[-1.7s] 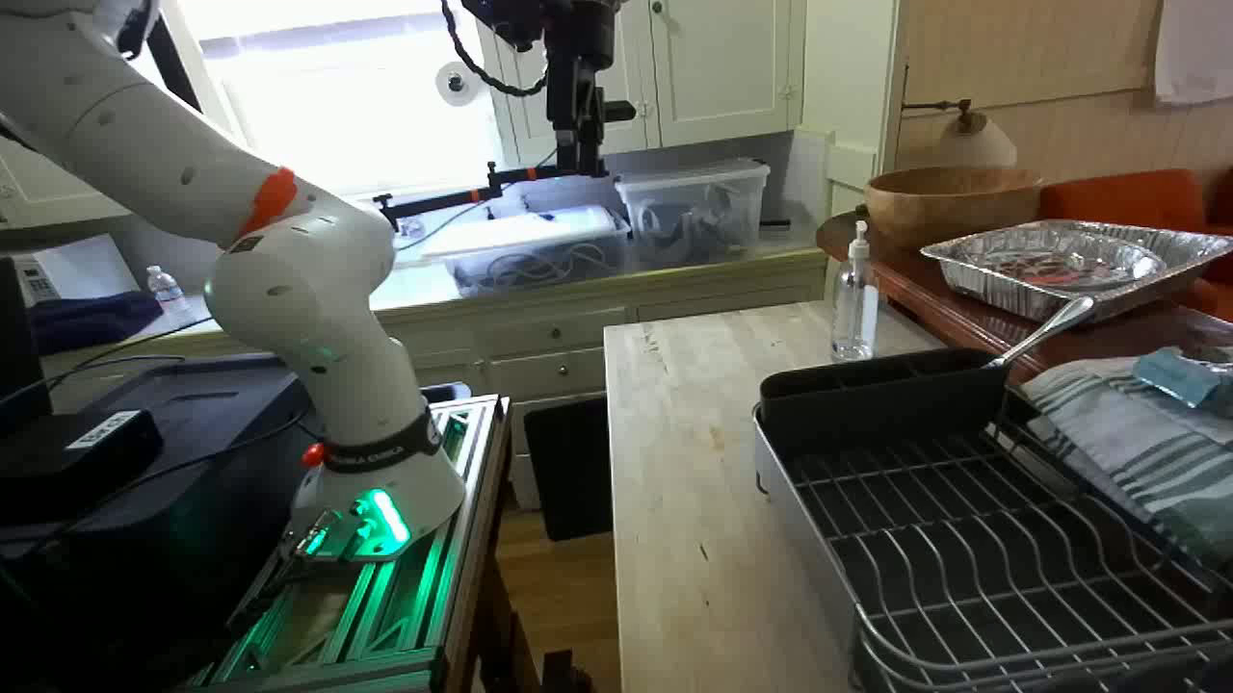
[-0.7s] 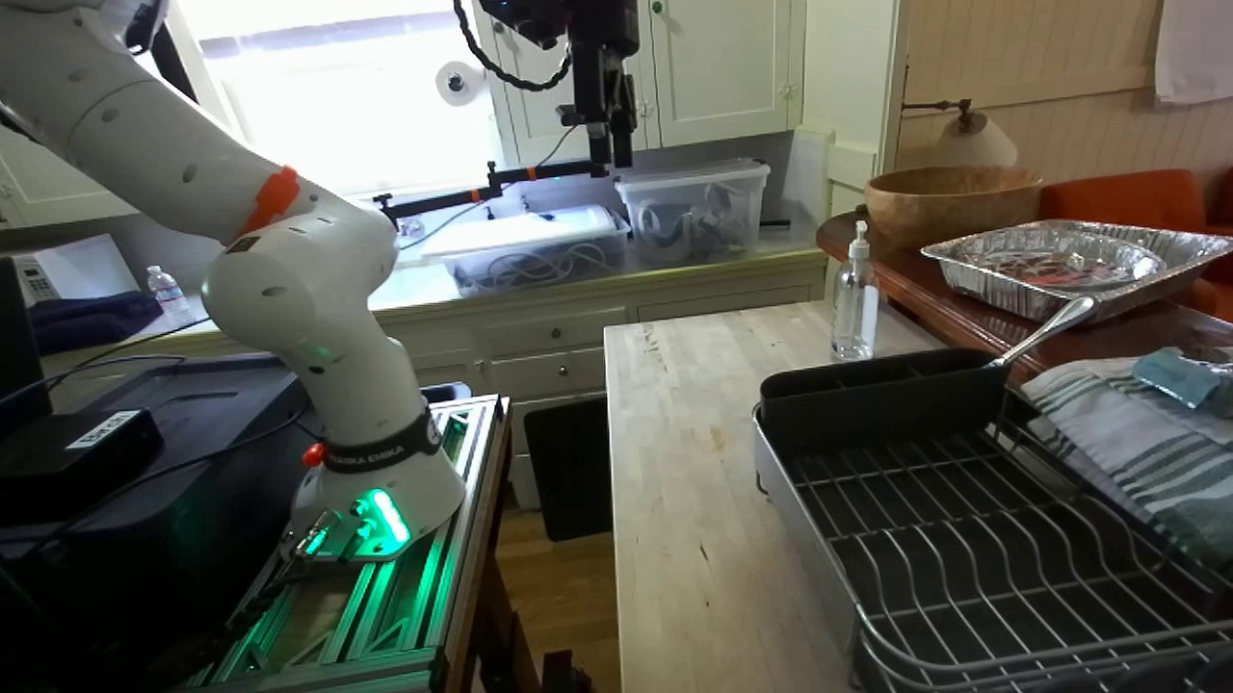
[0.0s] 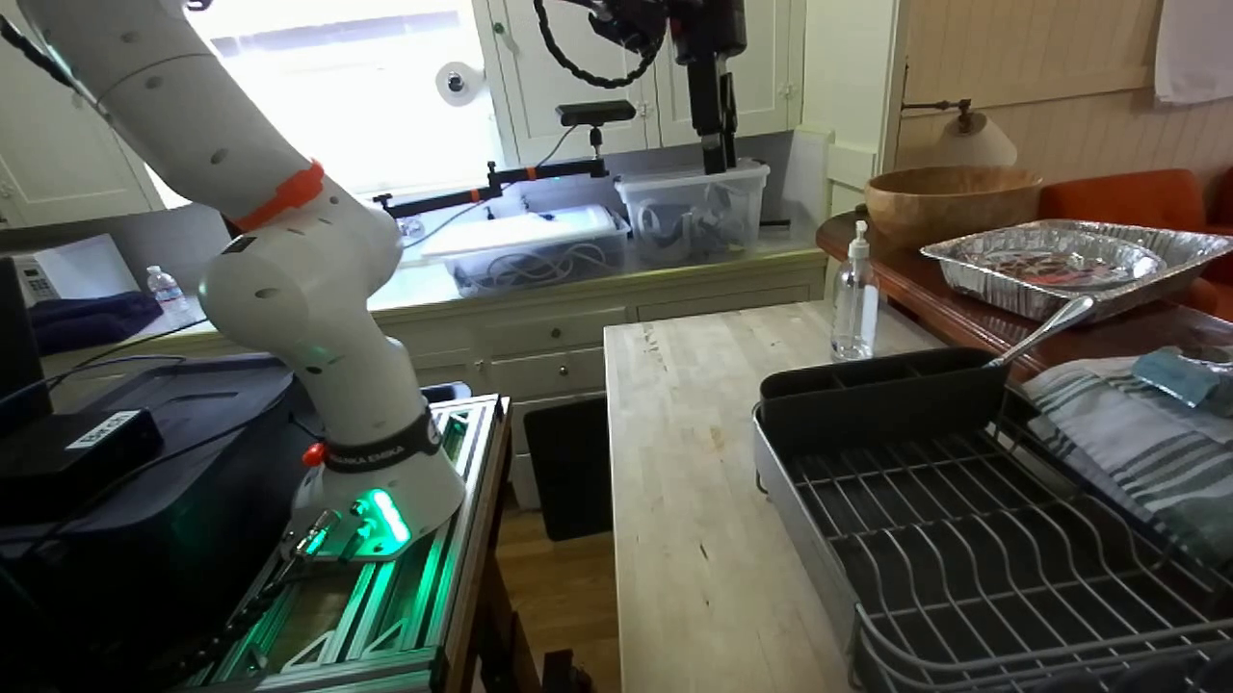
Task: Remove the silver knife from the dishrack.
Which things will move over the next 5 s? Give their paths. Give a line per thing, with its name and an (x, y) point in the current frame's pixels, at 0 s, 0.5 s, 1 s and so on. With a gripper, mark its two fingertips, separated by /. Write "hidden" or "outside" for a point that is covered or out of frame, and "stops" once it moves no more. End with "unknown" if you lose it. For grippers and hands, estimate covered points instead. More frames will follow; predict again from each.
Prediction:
gripper: (718, 174)/(728, 170) (754, 189)/(760, 184) (756, 186)/(762, 182) (790, 209)/(797, 200) (849, 232)/(849, 220) (895, 240)/(891, 225) (956, 258)/(948, 238) (964, 255)/(954, 235) (999, 275)/(976, 248) (1038, 289)/(1000, 258) (1047, 313)/(1005, 282)

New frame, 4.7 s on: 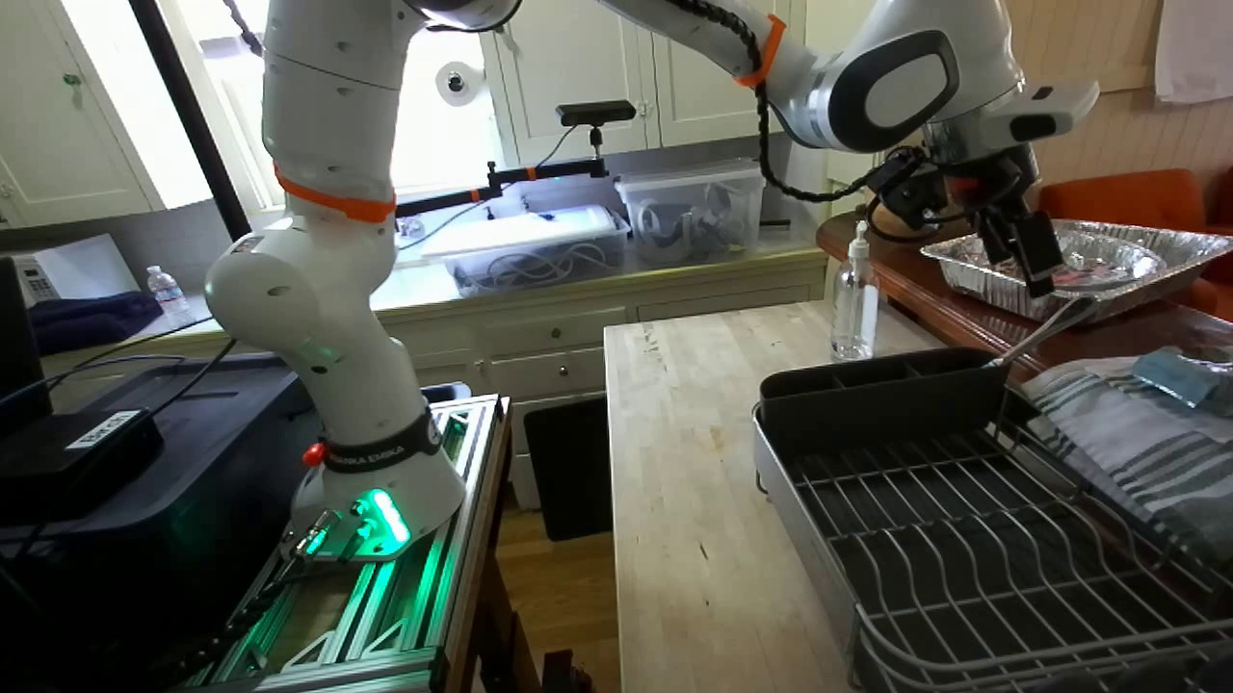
silver knife: (1004, 360) (1004, 360) (1004, 360) (1004, 360) (1001, 358) (997, 352) (988, 318) (978, 283) (955, 275) (896, 338) (837, 401)
gripper: (1044, 293)/(1004, 263) (1054, 321)/(1011, 289) (1072, 333)/(1028, 299) (1067, 335)/(1035, 312) (1060, 336)/(1050, 328) (1058, 331)/(1048, 323) (1062, 288)/(1052, 281) (1048, 239)/(1037, 234) (1007, 198)/(995, 195) (962, 185)/(951, 183) (939, 195)/(929, 193)

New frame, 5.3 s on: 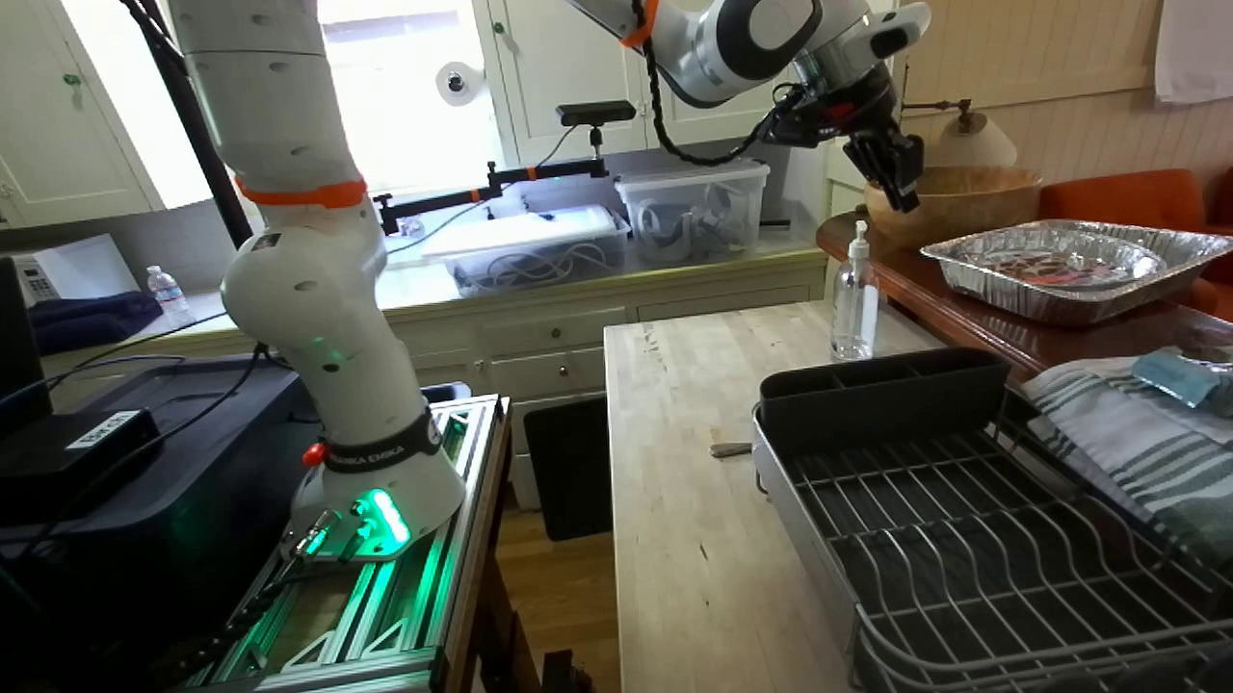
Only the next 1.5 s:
gripper: (915, 208)/(905, 206) (874, 233)/(852, 225) (842, 254)/(813, 239) (811, 275)/(790, 258)

